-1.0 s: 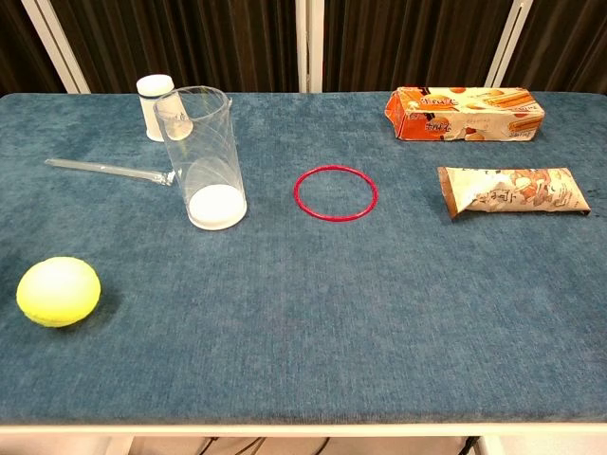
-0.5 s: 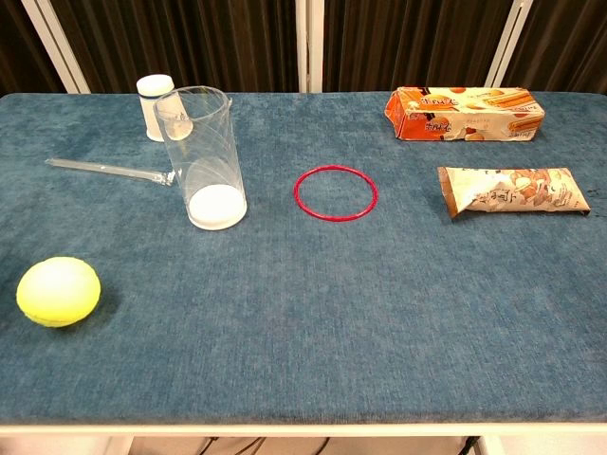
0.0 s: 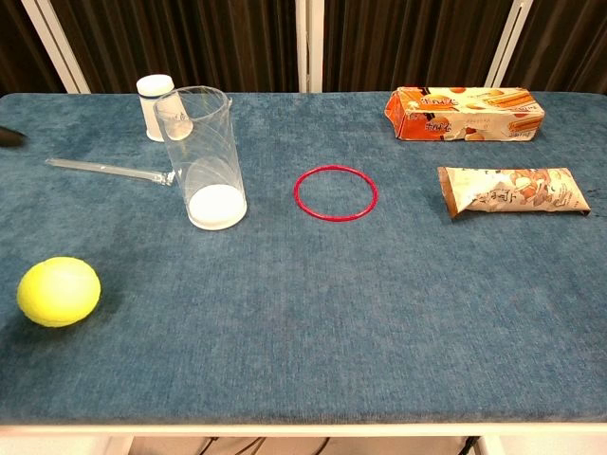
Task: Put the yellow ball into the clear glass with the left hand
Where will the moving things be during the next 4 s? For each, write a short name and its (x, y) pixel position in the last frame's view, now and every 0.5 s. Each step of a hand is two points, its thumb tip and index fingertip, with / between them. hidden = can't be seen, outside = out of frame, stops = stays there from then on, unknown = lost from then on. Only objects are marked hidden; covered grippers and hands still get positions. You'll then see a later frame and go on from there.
yellow tennis ball: (59, 292) (59, 292) (55, 286) (48, 122) (122, 29) (198, 47) (193, 62) (208, 159) (211, 187)
black and white robot hand: (0, 242)/(25, 140) (72, 328)/(133, 222) (72, 326)/(103, 273) (76, 170)/(89, 102) (154, 78)/(166, 14) (221, 91)/(239, 41) (212, 99)/(233, 57) (189, 82)/(211, 30) outside

